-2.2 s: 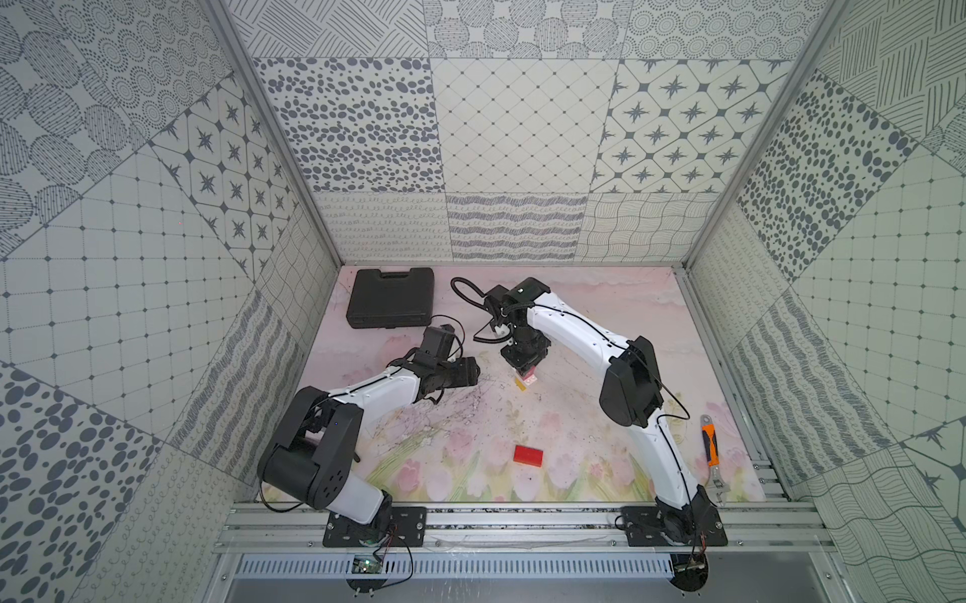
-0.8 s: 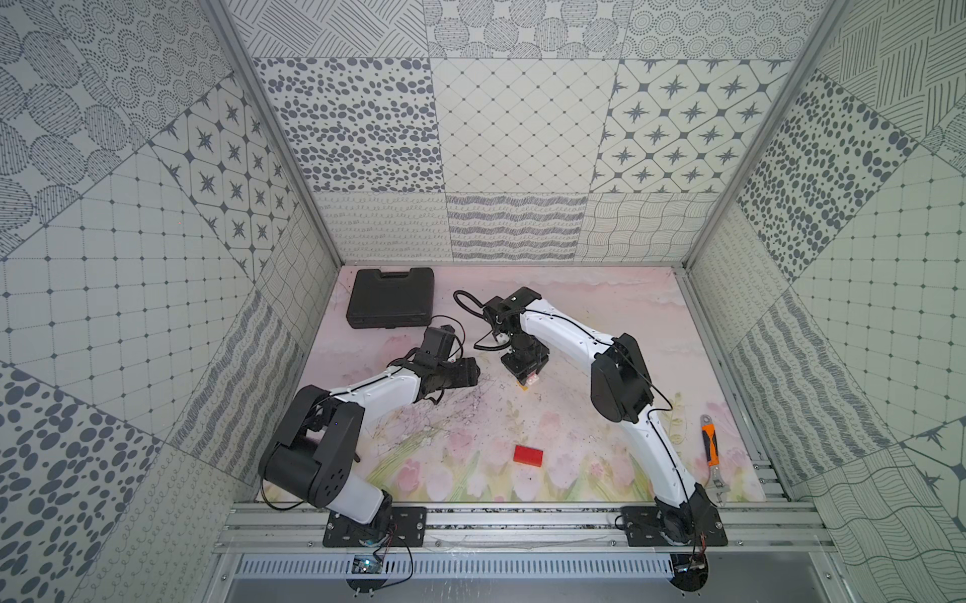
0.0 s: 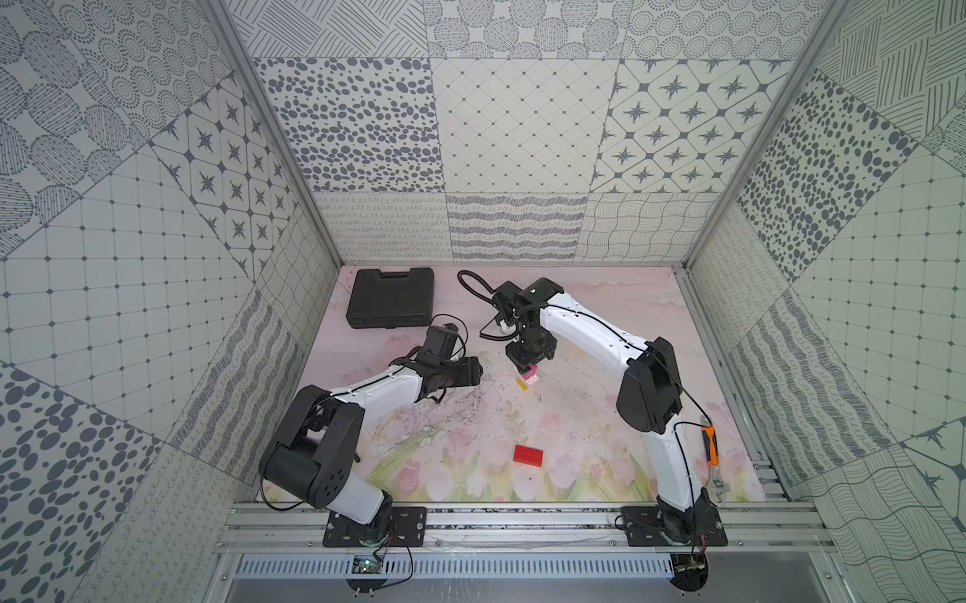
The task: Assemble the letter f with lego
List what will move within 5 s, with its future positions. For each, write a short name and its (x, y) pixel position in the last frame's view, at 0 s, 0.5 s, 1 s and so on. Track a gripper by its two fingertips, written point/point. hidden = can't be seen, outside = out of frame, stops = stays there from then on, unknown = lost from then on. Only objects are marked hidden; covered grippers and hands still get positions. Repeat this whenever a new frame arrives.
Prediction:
robot's left gripper: (457, 373)/(482, 371) (458, 373)/(483, 371) (458, 373)/(483, 371) (458, 373)/(483, 371) (458, 373)/(483, 371) (458, 374)/(483, 372) (458, 374)/(483, 372) (458, 372)/(483, 371) (453, 369)/(480, 366) (440, 366)/(469, 361) (434, 367)/(462, 361)
robot's right gripper: (521, 372)/(538, 360) (523, 373)/(536, 363) (524, 372)/(534, 365) (523, 373)/(532, 366) (523, 374)/(532, 367) (522, 374)/(532, 367) (517, 376)/(531, 365) (519, 359)/(537, 346) (524, 438)/(538, 416) (511, 461)/(521, 441) (514, 465)/(524, 445)

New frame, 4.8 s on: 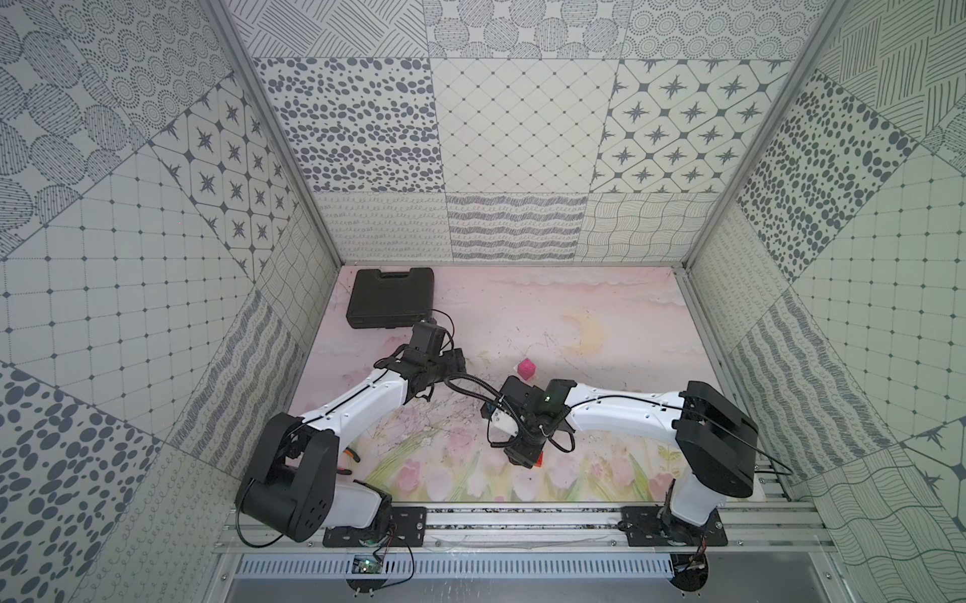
red lego brick: (528, 455) (528, 455) (528, 454) (528, 428) (532, 382) (536, 367) stops
robot's left gripper: (435, 367)/(463, 361) (433, 367)/(462, 361) (435, 370)/(463, 364) (443, 376)/(472, 371) (464, 377)/(493, 377) (475, 372)/(503, 374) stops
robot's right gripper: (512, 463)/(522, 444) (518, 464)/(527, 447) (518, 459)/(525, 447) (518, 435)/(526, 425) (521, 367)/(531, 359) stops

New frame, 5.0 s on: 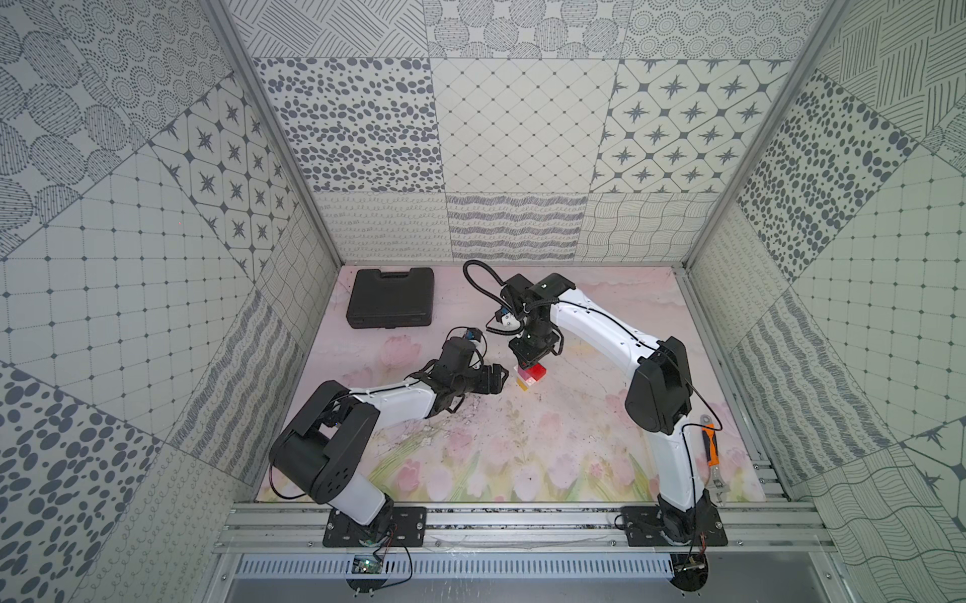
robot's right gripper: (522, 368)/(531, 361) (523, 368)/(532, 361) (523, 369)/(533, 362) (524, 369)/(533, 363) (527, 371)/(536, 364) (525, 372)/(535, 365) (525, 382)/(540, 370) (525, 380)/(545, 367) (523, 386)/(545, 374) (514, 377)/(533, 366) (515, 376)/(525, 370)

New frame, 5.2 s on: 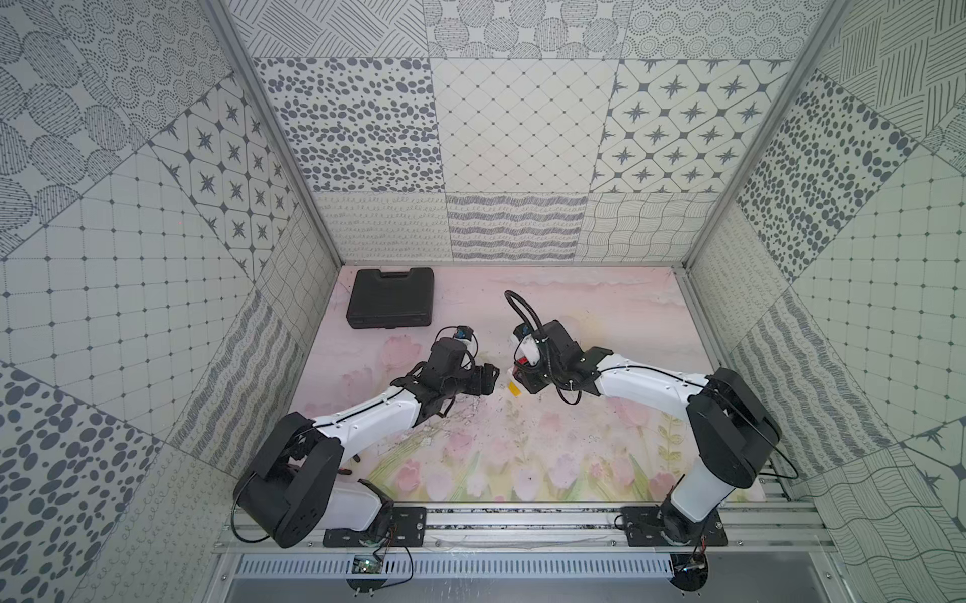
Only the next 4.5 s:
robot's left gripper: (471, 368)/(498, 372) (468, 367)/(496, 371) (465, 365)/(494, 369) (464, 366)/(492, 371) (463, 368)/(492, 372) (465, 369)/(493, 373) (468, 367)/(496, 372) (481, 355)/(495, 356) (489, 359)/(500, 360) (494, 369)/(505, 370)
robot's right gripper: (515, 376)/(524, 371) (510, 374)/(519, 368) (507, 372)/(514, 370) (507, 369)/(515, 367) (514, 361)/(525, 360) (516, 359)/(529, 359) (521, 352)/(536, 351) (542, 351)/(551, 352) (541, 373)/(547, 374) (534, 360)/(540, 361)

